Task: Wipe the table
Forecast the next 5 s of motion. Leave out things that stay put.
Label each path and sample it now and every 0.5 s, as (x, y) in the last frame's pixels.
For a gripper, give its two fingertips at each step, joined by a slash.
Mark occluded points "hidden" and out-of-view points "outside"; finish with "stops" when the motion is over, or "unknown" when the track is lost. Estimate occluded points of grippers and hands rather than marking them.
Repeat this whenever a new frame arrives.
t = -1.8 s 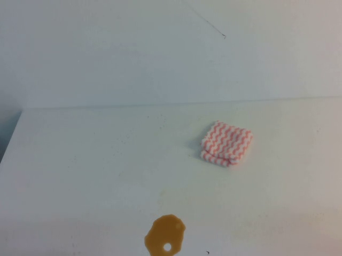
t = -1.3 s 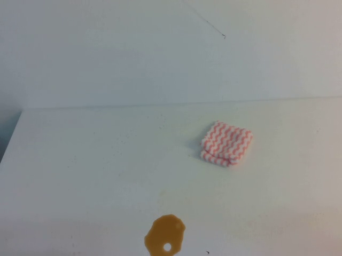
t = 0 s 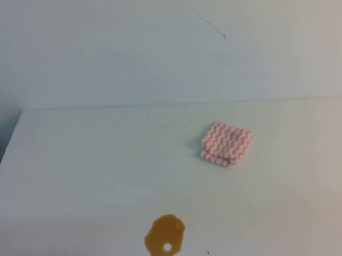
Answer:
pink and white zigzag cloth: (227, 143) (227, 143) (227, 143) (227, 143) (227, 143) (225, 144) (215, 154) (184, 183) (142, 211) (125, 247) (151, 236)
black robot gripper: outside outside outside (277, 129)/(267, 117) (246, 135)/(238, 126) (221, 143)/(214, 136) (210, 164)/(207, 153) (177, 190)/(175, 176) (138, 222)/(134, 207) (123, 255)/(117, 247) (148, 242)/(144, 236)

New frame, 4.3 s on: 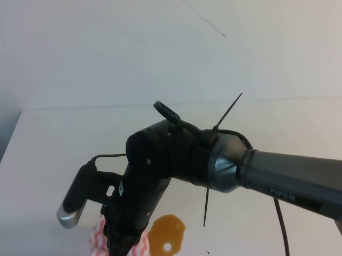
pink and white zigzag cloth: (119, 242) (135, 255) (176, 208) (169, 225) (162, 242) (169, 246) (232, 201) (236, 195) (202, 213) hidden (215, 214)
black robot gripper: (116, 255)/(110, 242) (133, 255)/(127, 255) (172, 221)/(170, 207) (166, 233)/(164, 224) (161, 246)/(158, 242) (168, 248)/(164, 246) (220, 206)/(222, 197) (222, 204)/(226, 190) (191, 227)/(193, 212) outside (204, 226)/(206, 211)

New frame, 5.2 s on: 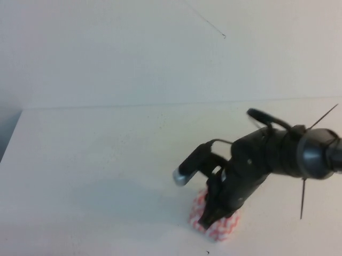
pink and white zigzag cloth: (215, 214) (222, 185) (223, 184) (223, 191) stops
black robot gripper: (204, 226)/(206, 211) (217, 186)/(211, 178) (230, 154)/(222, 142) (243, 123)/(235, 106) outside outside outside outside outside outside outside

